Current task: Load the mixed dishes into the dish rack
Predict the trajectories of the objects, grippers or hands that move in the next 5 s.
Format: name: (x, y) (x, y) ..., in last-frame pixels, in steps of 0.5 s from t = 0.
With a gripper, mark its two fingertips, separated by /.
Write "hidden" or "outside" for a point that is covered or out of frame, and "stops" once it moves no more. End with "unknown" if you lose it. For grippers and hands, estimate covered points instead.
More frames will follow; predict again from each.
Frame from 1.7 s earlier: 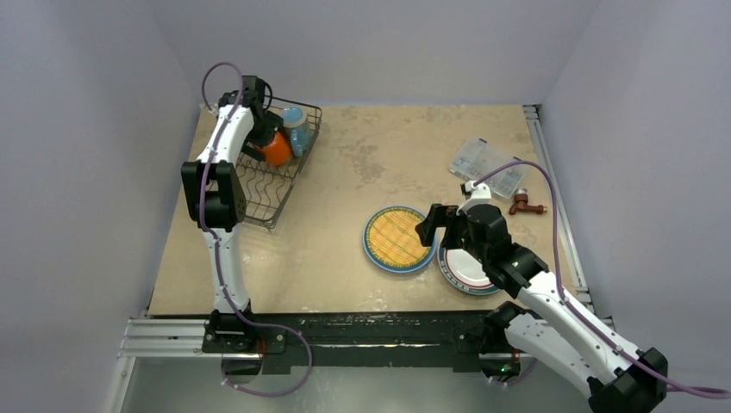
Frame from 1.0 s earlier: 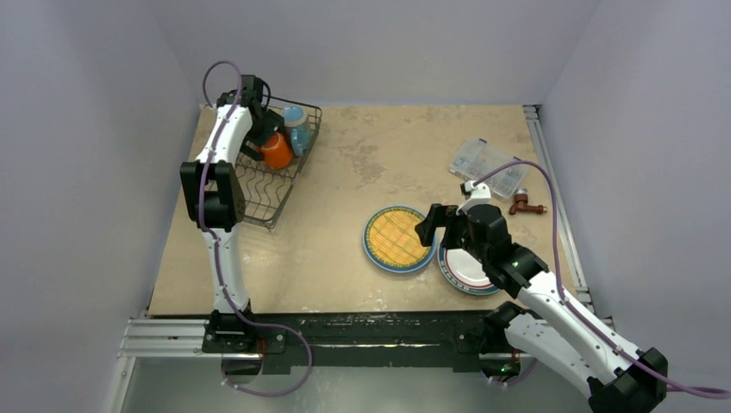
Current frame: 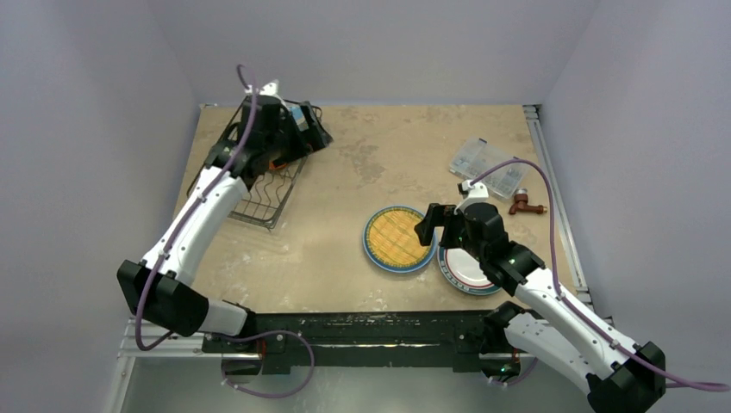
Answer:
robot's left gripper: (299, 151)/(330, 139) (325, 164)/(355, 172) (322, 164)/(352, 173) (318, 162)/(350, 171) (321, 165)/(352, 173) (322, 170)/(353, 178) (322, 171)/(353, 178) (332, 177)/(362, 183) (349, 197)/(375, 197) (364, 219)/(381, 215) (366, 234)/(378, 228)
robot's right gripper: (416, 226)/(448, 225) (416, 231)/(449, 231) (365, 250)/(393, 235) (370, 254)/(382, 247) (371, 248)/(376, 246) (366, 255)/(378, 250) (383, 238)/(411, 234) (415, 230)/(429, 232) (421, 235)/(428, 236) stops

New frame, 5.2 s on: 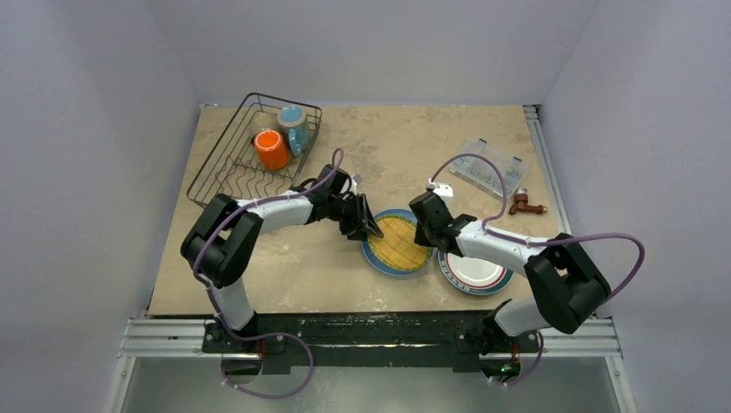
yellow woven plate: (399, 243) (390, 212) (331, 165) hidden (232, 148) (231, 151) (216, 128) (219, 147) (218, 164) (224, 165) (225, 165)
robot's left gripper: (377, 239)/(382, 236) (373, 216)/(374, 216) (322, 172)/(323, 173) (278, 158)/(279, 159) (210, 149)/(212, 150) (212, 149)/(214, 150) (196, 132)/(198, 133) (203, 143)/(204, 143) (205, 160)/(206, 160) (208, 161)/(214, 163) (175, 147)/(214, 146)
robot's right gripper: (420, 235)/(424, 236) (410, 221)/(434, 224) (416, 233)/(442, 235) (415, 232)/(441, 232) (414, 233)/(439, 231) stops

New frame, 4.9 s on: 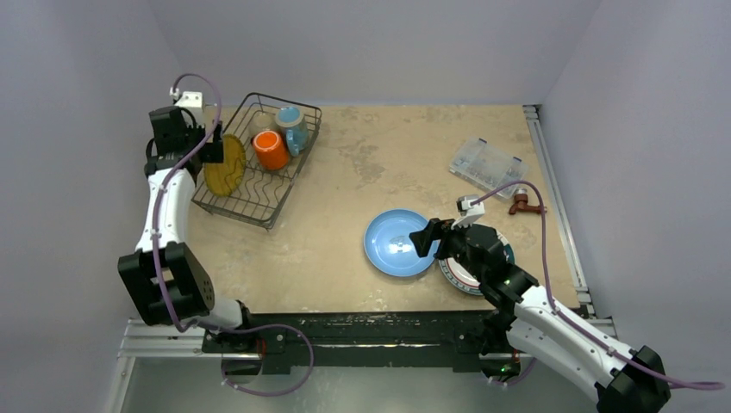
light blue plate: (401, 243) (401, 243) (401, 243) (401, 243) (401, 243) (401, 243) (401, 243) (392, 230) (380, 212) (354, 200) (308, 174)
robot's left gripper: (177, 149)/(216, 149) (197, 139)/(238, 130) (288, 160)/(322, 165) (285, 167)/(321, 174) (268, 164)/(306, 169) (270, 165)/(308, 170) (275, 168)/(312, 174) (282, 172)/(318, 179) (335, 197)/(360, 203) (350, 201)/(354, 202) (280, 170)/(285, 171)
robot's right gripper: (411, 234)/(435, 230) (410, 236)/(435, 232) (409, 239)/(435, 236) (358, 262)/(380, 246) (367, 266)/(382, 252) (399, 220)/(434, 221) (417, 215)/(441, 222) (417, 225)/(419, 226) (399, 225)/(400, 226) (398, 212)/(403, 216) (388, 228)/(415, 226)

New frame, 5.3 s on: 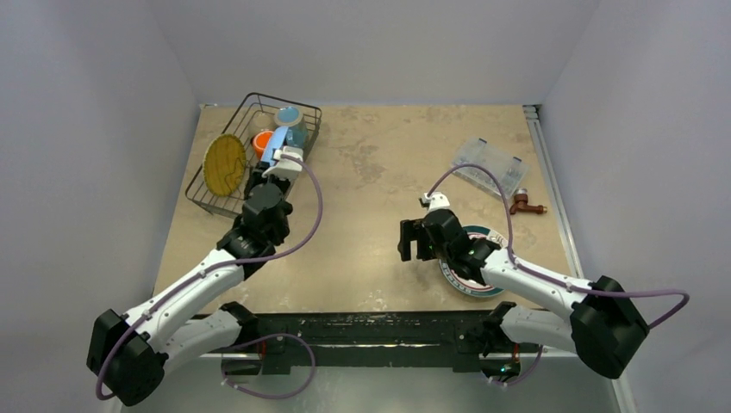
light blue plate: (272, 152) hidden hidden hidden (246, 164) (241, 166) (236, 167) stops
robot's left gripper: (253, 166)/(258, 167) (222, 136)/(227, 137) (224, 153)/(228, 154) (225, 161)/(230, 163) (203, 162)/(230, 168) (184, 166)/(219, 166) (175, 177)/(209, 172) (178, 174)/(215, 167) (182, 169)/(220, 159) (262, 146)/(301, 156) (294, 163)/(328, 178)
robot's right gripper: (399, 246)/(428, 241) (399, 239)/(428, 233) (400, 238)/(429, 232) (400, 237)/(429, 231) (400, 237)/(429, 231) (400, 237)/(429, 231) (399, 238)/(429, 231) (399, 237)/(429, 231) (399, 238)/(428, 232) (406, 234)/(436, 230) (425, 243)/(453, 253)

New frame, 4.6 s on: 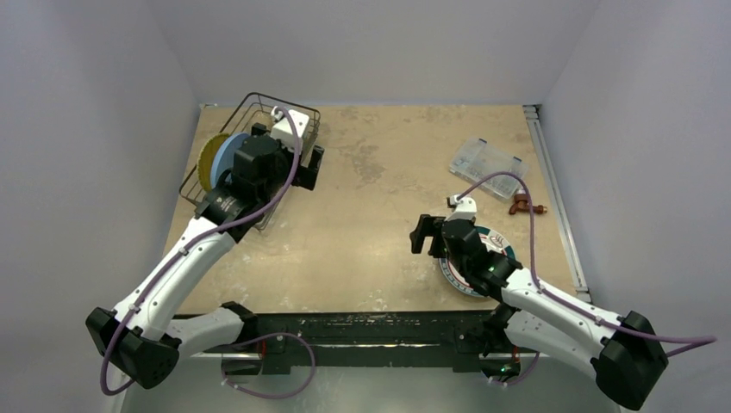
robot's left gripper: (278, 147)/(316, 162) (297, 163)/(331, 177) (299, 168)/(332, 181) (306, 172)/(338, 184) (307, 174)/(339, 185) (310, 176)/(342, 187) (314, 179)/(345, 187) (334, 182)/(361, 193) (351, 193)/(374, 202) (382, 227)/(398, 231) (417, 244)/(430, 243)
robot's right gripper: (412, 234)/(443, 234) (428, 249)/(456, 258) (427, 251)/(441, 255) (424, 248)/(439, 251) (429, 251)/(440, 253) (431, 250)/(432, 250) (445, 223)/(469, 239) (499, 222)/(517, 253) (492, 234)/(509, 263) (475, 228)/(493, 255) (477, 232)/(496, 256)

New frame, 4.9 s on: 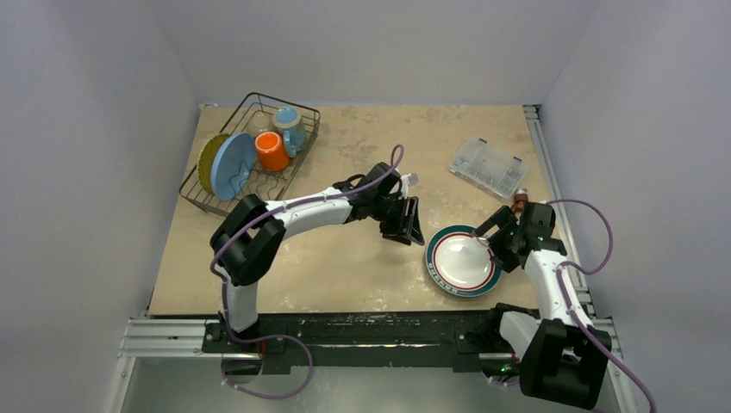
robot's left gripper: (412, 244)/(423, 243) (418, 248)/(442, 248) (416, 244)/(438, 247) (424, 246)/(439, 250) (418, 250)/(435, 254) (422, 255)/(431, 257) (421, 254)/(436, 257) (424, 256)/(433, 257) (427, 256)/(434, 257) (439, 245)/(445, 245) (450, 240)/(455, 239)
robot's right gripper: (473, 232)/(492, 257) (489, 231)/(507, 254) (482, 233)/(499, 255) (480, 234)/(496, 255) (480, 234)/(496, 255) (480, 234)/(496, 255) (480, 235)/(496, 255) (480, 235)/(497, 255) (483, 236)/(498, 254) (490, 240)/(499, 252) (489, 240)/(498, 251)

